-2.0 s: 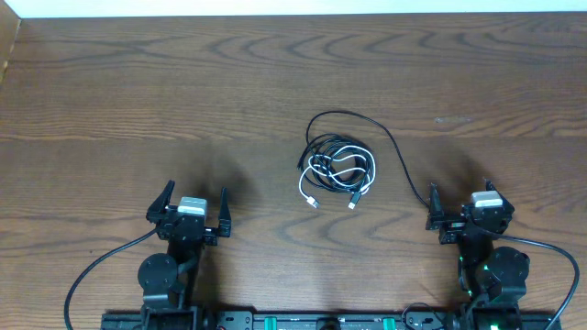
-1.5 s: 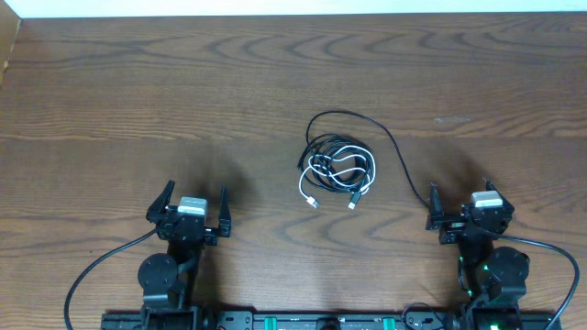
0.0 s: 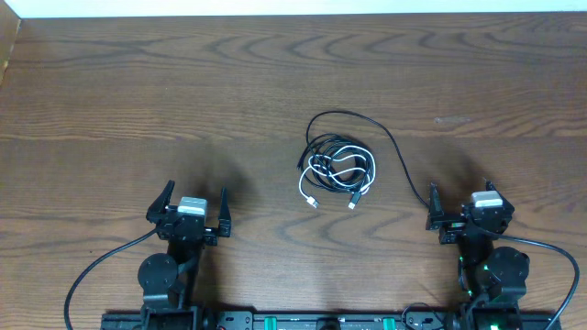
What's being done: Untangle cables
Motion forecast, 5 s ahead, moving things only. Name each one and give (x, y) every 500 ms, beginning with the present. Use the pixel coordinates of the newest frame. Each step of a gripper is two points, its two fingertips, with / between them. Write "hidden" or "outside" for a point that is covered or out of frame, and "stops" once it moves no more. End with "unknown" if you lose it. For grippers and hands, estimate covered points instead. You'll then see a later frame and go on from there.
black cable: (350, 160) (350, 160) (350, 160) (350, 160) (350, 160) (350, 160) (350, 160) (350, 160) (348, 158) (319, 141) (322, 159)
white cable: (340, 173) (340, 173) (340, 173) (340, 173) (340, 173) (340, 173) (340, 173) (340, 173) (338, 172) (316, 151) (330, 176)
robot's left gripper: (174, 182)/(223, 190) (174, 182)/(223, 190) (175, 183)/(224, 189) (189, 174)/(235, 186) (180, 146)/(229, 157) (198, 138)/(242, 145) (248, 118)/(282, 119) (301, 139)/(322, 137) (311, 146)/(312, 145) (326, 108)/(327, 108) (335, 103)/(336, 103)
robot's right gripper: (432, 188)/(483, 184) (432, 188)/(482, 184) (420, 192)/(468, 182) (422, 189)/(470, 180) (424, 163)/(473, 154) (402, 145)/(442, 134) (394, 151)/(431, 144) (396, 156)/(433, 150) (397, 156)/(434, 151) (394, 152)/(430, 147) (377, 152)/(410, 144)

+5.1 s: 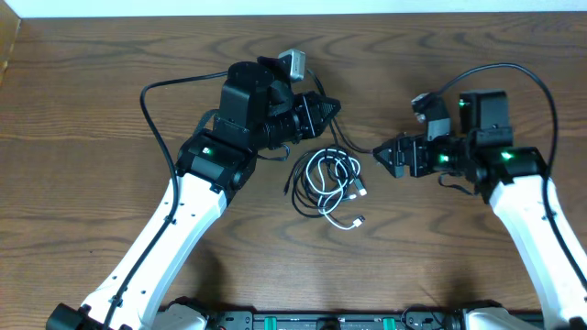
black cable: (326, 165) (324, 165) (321, 164) (316, 162) (323, 155) (339, 145) (315, 151) (281, 162) (287, 149) (293, 145) (300, 149)
white cable: (335, 183) (333, 181) (331, 180) (329, 177) (344, 172) (369, 166) (342, 161) (297, 172) (299, 162) (302, 158) (308, 163)
robot's left gripper: (337, 104)/(338, 103) (339, 106)/(341, 106) (328, 99)/(330, 99) (325, 97)/(326, 97) (313, 102)/(314, 101) (262, 116)/(263, 115) (220, 126)/(221, 125) (215, 125)/(217, 124) (268, 59)/(269, 59) (300, 53)/(301, 52) (311, 80)/(312, 80)
robot's right gripper: (373, 153)/(405, 145) (350, 161)/(376, 153) (342, 181)/(358, 162) (330, 177)/(334, 167) (335, 162)/(335, 162) (402, 123)/(402, 123) (466, 120)/(466, 120) (491, 139)/(491, 139) (412, 131)/(429, 131) (355, 133)/(377, 128) (336, 120)/(355, 123)

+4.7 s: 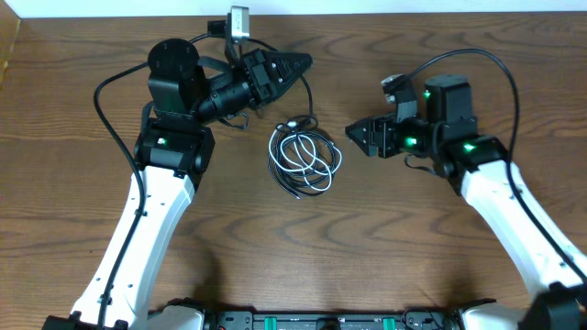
black cable: (295, 145) (304, 151) (303, 154) (309, 143) (315, 132) (349, 143) (343, 145) (338, 148) (332, 150) (324, 145) (317, 140)
white cable: (304, 157) (311, 167) (311, 167) (322, 155) (332, 144) (377, 163) (372, 165) (367, 167) (361, 169) (350, 162) (338, 155)
robot's left gripper: (308, 58)/(309, 58) (311, 97)/(311, 96) (299, 124)/(300, 124) (278, 137)/(279, 137) (246, 143)/(248, 143) (238, 142)/(239, 141) (222, 134)/(224, 134) (194, 130)/(196, 129) (201, 131)/(202, 130) (242, 124)/(243, 123) (243, 112)/(244, 111)
robot's right gripper: (345, 129)/(366, 124) (326, 122)/(344, 128) (307, 131)/(321, 140) (303, 135)/(303, 135) (347, 92)/(347, 92) (421, 95)/(421, 95) (448, 99)/(448, 99) (452, 139)/(452, 139) (434, 147)/(446, 150) (383, 132)/(408, 126) (349, 130)/(371, 114)

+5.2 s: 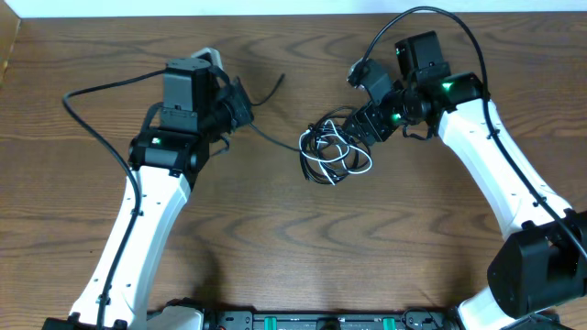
black cable: (314, 138) (309, 141) (306, 142) (306, 147) (306, 153) (299, 160) (307, 161) (330, 158) stops
white cable: (333, 152) (332, 154) (331, 156) (330, 164) (329, 175) (320, 190) (332, 185) (363, 163) (369, 159) stops
robot's left gripper: (240, 94)/(241, 93) (215, 85)/(216, 84) (218, 90)/(219, 89) (218, 93)/(219, 93) (215, 96)/(216, 95) (215, 102)/(216, 101) (208, 114)/(209, 113) (195, 122)/(201, 118) (214, 122)/(247, 113) (291, 124)/(323, 127) (313, 134)/(336, 137)
robot's right gripper: (344, 129)/(364, 109) (337, 140)/(351, 122) (329, 150)/(333, 143) (336, 145)/(336, 145) (339, 156)/(339, 156) (327, 158)/(327, 158) (388, 118)/(388, 118) (415, 107)/(415, 107) (404, 116)/(417, 115) (419, 114)/(442, 116) (419, 115)/(443, 116)

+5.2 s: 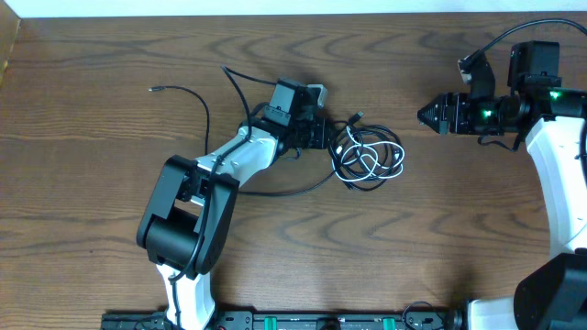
black cable: (330, 159) (322, 152) (308, 142) (313, 146) (312, 145) (311, 143) (314, 142) (329, 137) (373, 127) (392, 133) (361, 155)
white cable: (369, 159) (358, 153) (341, 143) (343, 149) (341, 149) (339, 149) (342, 144) (365, 131) (440, 110) (477, 116) (453, 137)
robot's left gripper: (325, 130)/(335, 131) (320, 109)/(321, 109) (325, 72)/(327, 73) (326, 66)/(327, 66) (326, 66)/(327, 67) (326, 67)/(327, 67) (325, 67)/(327, 67) (308, 82)/(309, 82) (275, 106)/(276, 106) (233, 125)/(235, 124) (183, 131)/(185, 131)
robot's right gripper: (419, 115)/(443, 117) (415, 115)/(440, 117) (406, 117)/(432, 116) (370, 126)/(391, 121) (342, 138)/(356, 129) (336, 142)/(344, 135) (341, 140)/(341, 140) (380, 114)/(380, 114) (484, 90)/(484, 90) (547, 94)/(547, 94) (540, 115)/(540, 115)

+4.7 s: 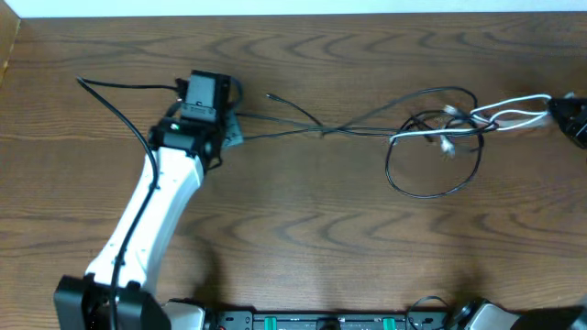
black cable: (394, 137) (339, 167) stops
white cable: (484, 122) (433, 148) (424, 150) (415, 153) stops
robot's left gripper: (211, 129)/(213, 128) (168, 130)/(169, 130) (180, 132)/(205, 123) (246, 127)/(271, 128) (296, 133)/(320, 141) (322, 146)/(344, 155) (327, 142)/(350, 150) (328, 140)/(350, 148) (328, 140)/(350, 148) (328, 140)/(351, 148) (357, 139)/(380, 151)
robot's right gripper: (555, 103)/(555, 103) (506, 111)/(506, 111) (456, 105)/(456, 105) (455, 116)/(455, 116) (457, 122)/(457, 122) stops

